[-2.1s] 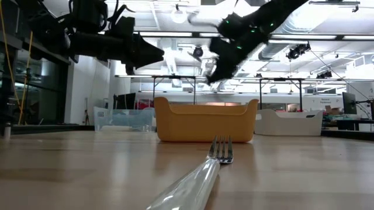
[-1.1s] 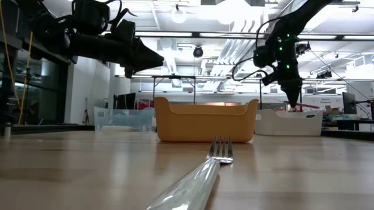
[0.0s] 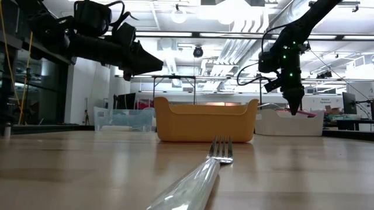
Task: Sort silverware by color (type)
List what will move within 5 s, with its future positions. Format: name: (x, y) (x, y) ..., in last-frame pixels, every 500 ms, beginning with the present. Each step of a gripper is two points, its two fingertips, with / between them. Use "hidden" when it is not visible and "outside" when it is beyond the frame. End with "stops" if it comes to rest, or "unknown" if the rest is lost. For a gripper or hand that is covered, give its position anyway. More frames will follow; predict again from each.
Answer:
robot's left gripper: (162, 68)/(163, 65) (162, 68)/(163, 64) (160, 72)/(162, 69) (159, 70)/(160, 67) (156, 78)/(157, 77) (176, 92)/(178, 91) (192, 110)/(198, 108) (186, 117)/(194, 116) (185, 119)/(193, 118) (186, 116)/(195, 114) (184, 125)/(193, 124)
robot's right gripper: (293, 115)/(293, 114) (293, 115)/(293, 114) (294, 114)/(294, 112) (278, 104)/(279, 103) (255, 97)/(255, 97) (231, 82)/(231, 82) (235, 79)/(235, 79) stops

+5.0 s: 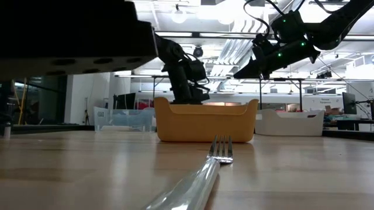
robot's left gripper: (184, 125)/(193, 124) (183, 121)/(187, 121) (194, 115)/(194, 115) (190, 100)/(190, 100) (164, 85)/(165, 85) (153, 88)/(153, 88) (151, 90)/(151, 90) (150, 93)/(150, 93) (149, 93)/(149, 93) (147, 95)/(147, 95) (138, 90)/(138, 90)
robot's right gripper: (233, 77)/(233, 77) (234, 79)/(234, 79) (234, 82)/(234, 82) (230, 79)/(230, 79) (208, 95)/(209, 96) (197, 120)/(204, 122) (196, 130)/(203, 132) (210, 128)/(216, 128) (210, 132)/(215, 132) (214, 130)/(214, 130) (216, 112)/(216, 112)

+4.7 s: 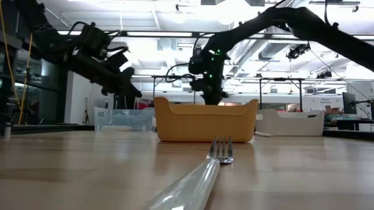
white-handled fork: (252, 133) (256, 133) (257, 134) (257, 134) (257, 134) (254, 124) hidden hidden hidden (230, 122) (194, 92)
robot's left gripper: (141, 95)/(141, 95) (136, 91)/(136, 91) (135, 93)/(135, 93) (136, 92)/(136, 92) (136, 92)/(136, 92) (136, 92)/(136, 92) (136, 92)/(136, 92) (135, 93)/(135, 93) (135, 93)/(135, 93) (135, 93)/(135, 93) (128, 84)/(128, 84)
robot's right gripper: (209, 116)/(209, 116) (229, 113)/(230, 113) (249, 122)/(251, 121) (247, 122)/(247, 122) (248, 129)/(248, 129) (252, 134)/(252, 134) (228, 131)/(228, 131) (230, 124)/(234, 124) (232, 137)/(236, 136) (224, 128)/(224, 128) (179, 89)/(179, 90)

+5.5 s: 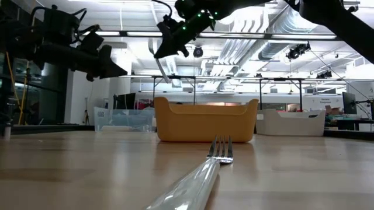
white-handled fork: (159, 62) (150, 77) (142, 92) (140, 106) (138, 118) (133, 123) (129, 127) stops
robot's left gripper: (128, 72)/(128, 72) (128, 71)/(128, 71) (128, 71)/(128, 71) (128, 71)/(128, 71) (128, 71)/(128, 71) (128, 71)/(128, 71) (129, 74)/(129, 74) (135, 71)/(135, 71) (134, 72)/(134, 72) (81, 68)/(81, 68) outside
robot's right gripper: (155, 57)/(155, 57) (144, 65)/(144, 65) (139, 86)/(139, 86) (139, 94)/(139, 94) (138, 94)/(141, 96) (148, 73)/(148, 73) (155, 73)/(155, 73) (203, 51)/(203, 51) (223, 54)/(223, 54) (229, 45)/(229, 45) (234, 61)/(234, 61)

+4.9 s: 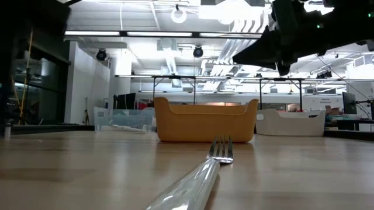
plain metal fork: hidden hidden hidden hidden hidden (75, 99) (138, 75) (183, 85) (211, 97) hidden hidden
robot's left gripper: (6, 82)/(6, 81) outside outside outside outside (94, 97)/(94, 97) (154, 69)/(154, 69) (200, 79)/(200, 79) (215, 98)/(215, 97) (207, 106)/(207, 106) (201, 107)/(203, 106)
robot's right gripper: (234, 60)/(234, 60) (241, 56)/(241, 56) (240, 37)/(240, 37) (241, 44)/(241, 44) (236, 40)/(236, 40) (229, 29)/(229, 29) (224, 41)/(224, 41) (242, 41)/(242, 41) (262, 48)/(262, 48) stops

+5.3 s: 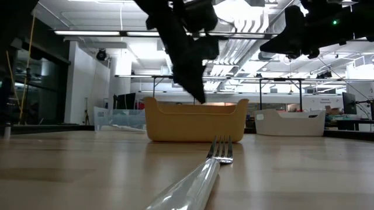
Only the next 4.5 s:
red-handled fork: hidden hidden hidden hidden hidden hidden (363, 143) (326, 134) (316, 136) (316, 136)
robot's left gripper: (200, 102)/(202, 102) (188, 75)/(188, 75) (158, 71)/(157, 71) stops
robot's right gripper: (260, 48)/(260, 48) (257, 51)/(257, 51) (257, 69)/(257, 69) (351, 99)/(364, 103) outside outside outside (307, 91)/(307, 91) (321, 113)/(325, 112) (318, 139)/(330, 138)

